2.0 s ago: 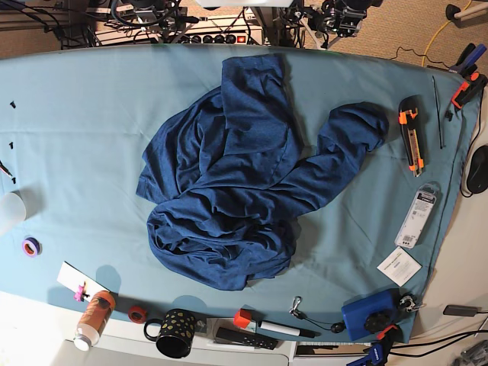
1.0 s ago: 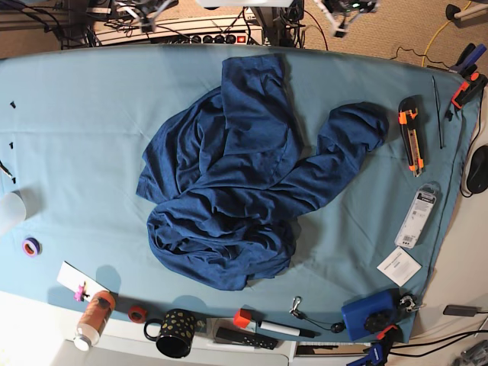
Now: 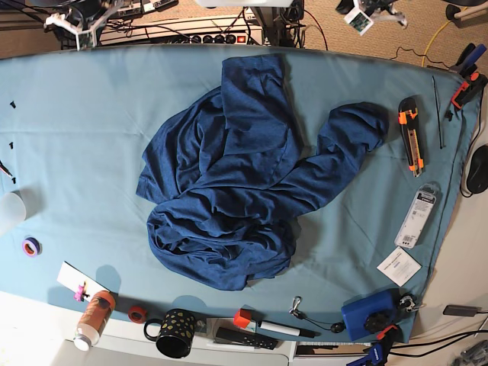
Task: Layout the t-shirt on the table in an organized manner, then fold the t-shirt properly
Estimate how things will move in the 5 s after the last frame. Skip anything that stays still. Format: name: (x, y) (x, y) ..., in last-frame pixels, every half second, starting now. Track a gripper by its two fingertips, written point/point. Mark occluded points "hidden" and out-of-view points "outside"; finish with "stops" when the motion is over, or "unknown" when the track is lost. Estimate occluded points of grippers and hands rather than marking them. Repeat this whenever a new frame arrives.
dark blue t-shirt: (244, 180) (244, 180) (244, 180) (244, 180) (244, 180) (244, 180) (244, 180) (244, 179) (242, 177) (241, 174) (239, 169)
robot's left gripper: (338, 12)/(338, 12) (318, 53)/(317, 53) (301, 116)/(300, 115) (295, 142)/(294, 142) (297, 148)/(297, 148) (297, 149)/(297, 149) (297, 149)/(297, 148) stops
robot's right gripper: (95, 34)/(95, 34) (96, 97)/(96, 97) (78, 168)/(78, 168) (66, 204)/(66, 204) (132, 184)/(114, 183) (208, 211)/(188, 211) (228, 214)/(209, 212) (225, 206)/(224, 206) (199, 186)/(198, 186) (184, 135)/(183, 135) (188, 103)/(186, 103)

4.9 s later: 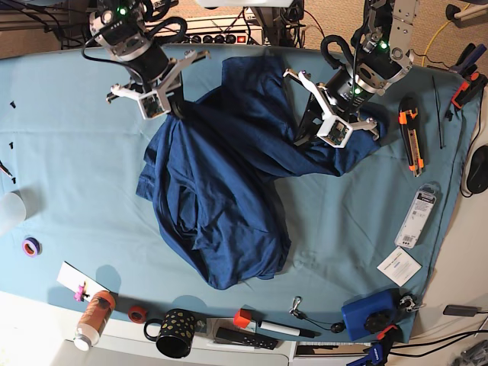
robot's right gripper: (185, 107)/(184, 108) (187, 85)/(186, 86) (154, 93)/(153, 93) (158, 146)/(134, 152) (150, 175)/(150, 175) (183, 194)/(182, 194) (182, 181)/(182, 181) (155, 181)/(155, 181) (122, 182)/(122, 182) (135, 173)/(135, 173) (149, 157)/(148, 157)

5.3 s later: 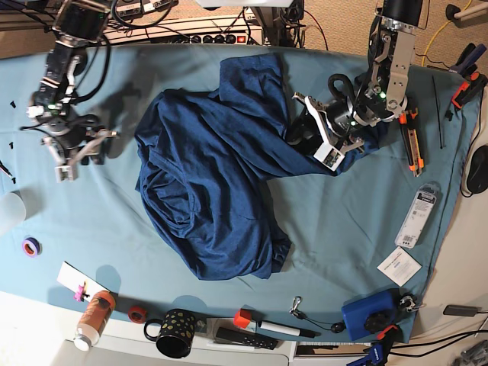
robot's left gripper: (302, 154)/(289, 145) (285, 176)/(273, 164) (274, 232)/(262, 219) (218, 236)/(208, 223) (206, 224)/(196, 211) (205, 224)/(195, 212) (206, 219)/(196, 207) stops
robot's right gripper: (109, 155)/(96, 156) (105, 149)/(93, 150) (131, 129)/(121, 130) (135, 127)/(125, 127) (141, 124)/(132, 124) (169, 124)/(162, 124) (164, 130)/(155, 129) (162, 132)/(151, 131) (145, 128)/(134, 125) (165, 133)/(153, 131) (175, 132)/(174, 132)

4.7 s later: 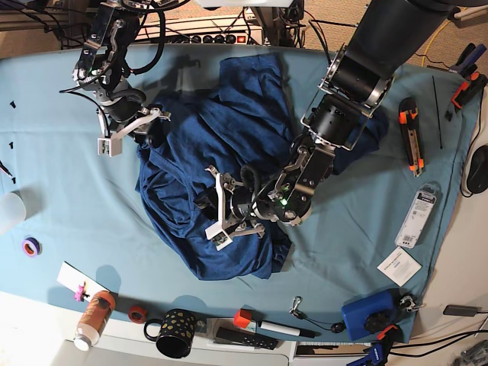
dark blue t-shirt: (232, 165) (236, 163) (240, 162) (244, 160) (243, 160) (246, 162) (243, 177) (240, 186) (239, 185) (238, 184) (236, 178)
robot's left gripper: (207, 218)/(197, 206) (206, 226)/(196, 214) (284, 267)/(272, 259) (297, 211)/(287, 205) (296, 209)/(286, 203) (297, 205)/(287, 198) (297, 186)/(287, 180) (263, 182)/(254, 176) (270, 199)/(251, 184) (252, 172)/(235, 156) (233, 142)/(231, 139)
robot's right gripper: (164, 134)/(152, 132) (190, 127)/(189, 127) (195, 108)/(194, 109) (199, 93)/(198, 94) (197, 123)/(196, 124) (242, 199)/(241, 200) (230, 299)/(229, 300) (228, 362)/(226, 363) (230, 346)/(229, 347) (230, 346)/(229, 347) (224, 343)/(223, 343)

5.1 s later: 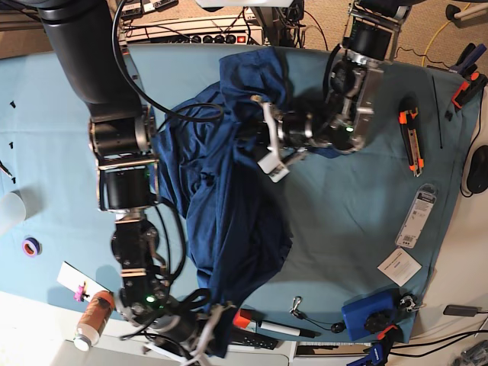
dark blue t-shirt: (236, 177) (244, 195) (263, 217) (291, 206) (319, 194) (332, 191) (348, 239) (361, 275) (374, 266) (385, 230) (387, 195)
robot's left gripper: (241, 139)/(239, 137) (290, 181)/(287, 178) (349, 235)/(346, 231) (393, 255)/(389, 252) (441, 228)/(437, 225) (478, 222)/(474, 220) outside outside outside outside outside
robot's right gripper: (215, 341)/(214, 342) (169, 352)/(168, 352) (144, 319)/(143, 319) (151, 254)/(149, 255) (157, 188)/(155, 189) (199, 161)/(197, 162) (185, 250)/(183, 251) (140, 350)/(138, 351) outside (322, 283)/(321, 285) (421, 170)/(421, 173)

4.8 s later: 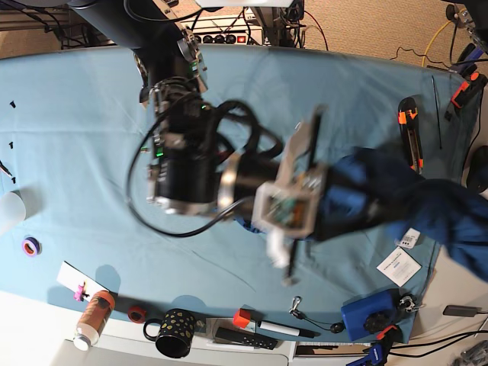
dark blue t-shirt: (389, 206) (385, 179) (383, 203) (382, 212) (385, 200) (380, 184) (359, 174) (333, 178) (309, 211) (301, 229) (299, 227)
robot's left gripper: outside outside outside outside outside (442, 221)/(437, 216) (425, 199)/(421, 195) (338, 231)/(334, 225) (298, 327)/(294, 324) (289, 357)/(286, 354) (312, 348)/(308, 346)
robot's right gripper: (394, 209)/(394, 211) (441, 136)/(441, 138) (326, 245)/(325, 247) (185, 241)/(184, 241) (137, 200)/(136, 200) (121, 171)/(121, 172) (116, 167)/(115, 167) stops

